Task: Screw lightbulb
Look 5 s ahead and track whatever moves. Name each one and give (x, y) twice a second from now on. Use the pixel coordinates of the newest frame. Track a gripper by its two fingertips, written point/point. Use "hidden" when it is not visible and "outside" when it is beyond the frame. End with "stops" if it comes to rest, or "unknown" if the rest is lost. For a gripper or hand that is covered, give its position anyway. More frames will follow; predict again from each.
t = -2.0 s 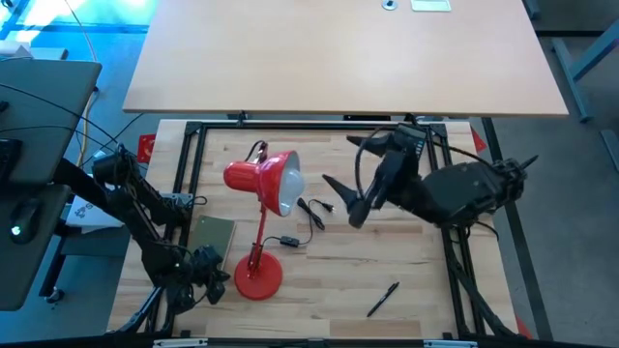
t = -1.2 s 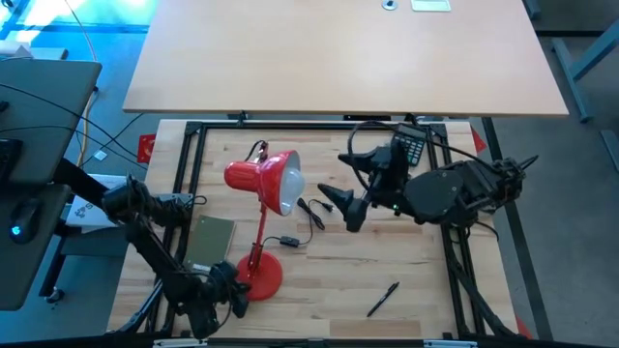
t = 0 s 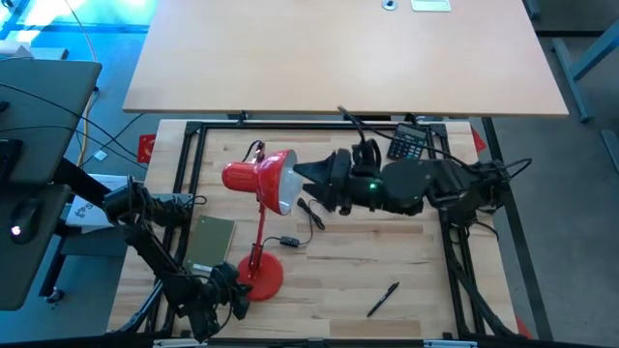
white lightbulb: (279, 181) (280, 181) (278, 182) (278, 181) (277, 180) (277, 179) (281, 178) (286, 178) (286, 182) (285, 184) (295, 185)
robot's right gripper: (295, 168)/(303, 185) (286, 169)/(297, 185) (280, 173)/(290, 188) (280, 177)/(288, 188) (281, 183)/(289, 185) (281, 195)/(288, 175) (291, 187)/(287, 167) (296, 178)/(286, 179) (298, 185)/(290, 182) (299, 183)/(291, 179) (309, 188)/(304, 181)

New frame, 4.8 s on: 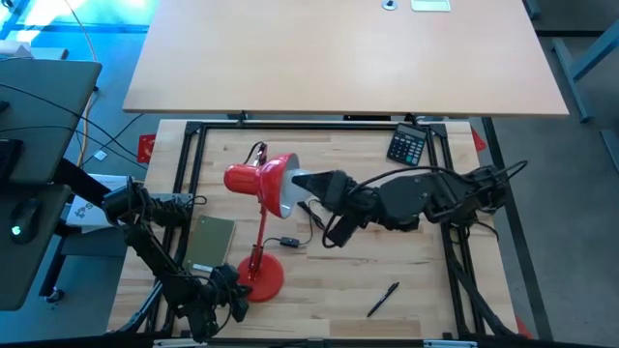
white lightbulb: (288, 185) (304, 185) (321, 185) (336, 184) (348, 181) (360, 178) (371, 173) (383, 168) (390, 166) stops
robot's left gripper: (249, 291)/(249, 291) (246, 294)/(246, 294) (236, 296)/(236, 296) (221, 295)/(221, 295) (220, 297)/(220, 297) (224, 280)/(224, 280) (212, 227)/(212, 227) (197, 201)/(197, 201) (196, 239)/(196, 239) (226, 231)/(226, 231) (228, 219)/(228, 219)
robot's right gripper: (301, 184)/(294, 179) (331, 189)/(329, 177) (340, 198)/(341, 181) (338, 194)/(346, 169) (365, 199)/(366, 170) (380, 184)/(377, 158) (373, 191)/(370, 169) (394, 185)/(385, 166) (398, 178)/(389, 160) stops

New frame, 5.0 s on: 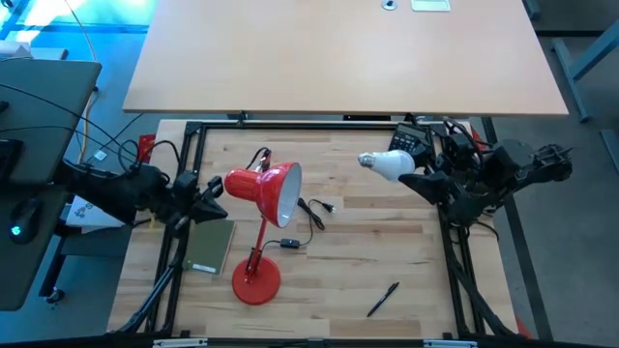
white lightbulb: (389, 164) (390, 165) (386, 158) (383, 151) (381, 172) (380, 189) (374, 194) (370, 190) (367, 190) (370, 200) (382, 215)
robot's left gripper: (228, 219)/(228, 219) (237, 216)/(237, 216) (243, 212)/(243, 212) (247, 200)/(247, 200) (249, 199)/(249, 199) (249, 197)/(249, 197) (250, 202)/(250, 202) stops
robot's right gripper: (397, 176)/(388, 159) (398, 176)/(388, 160) (394, 168)/(388, 150) (386, 159)/(388, 141) (389, 182)/(391, 166) (383, 197)/(383, 184) (375, 203)/(378, 190) (371, 200)/(374, 184) (369, 193)/(371, 179) (366, 201)/(368, 181) (364, 199)/(368, 177)

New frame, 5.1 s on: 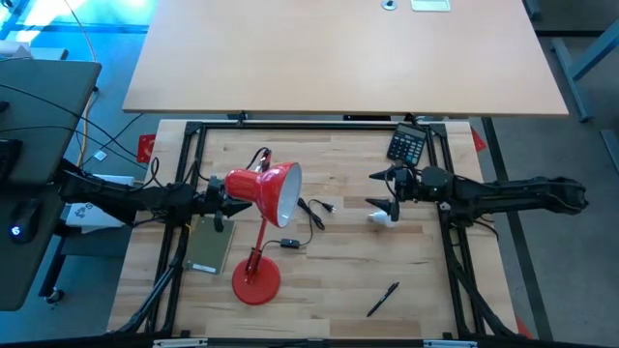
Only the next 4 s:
robot's right gripper: (364, 199)/(368, 177) (375, 199)/(378, 177) (388, 199)/(389, 176) (390, 205)/(389, 181) stops

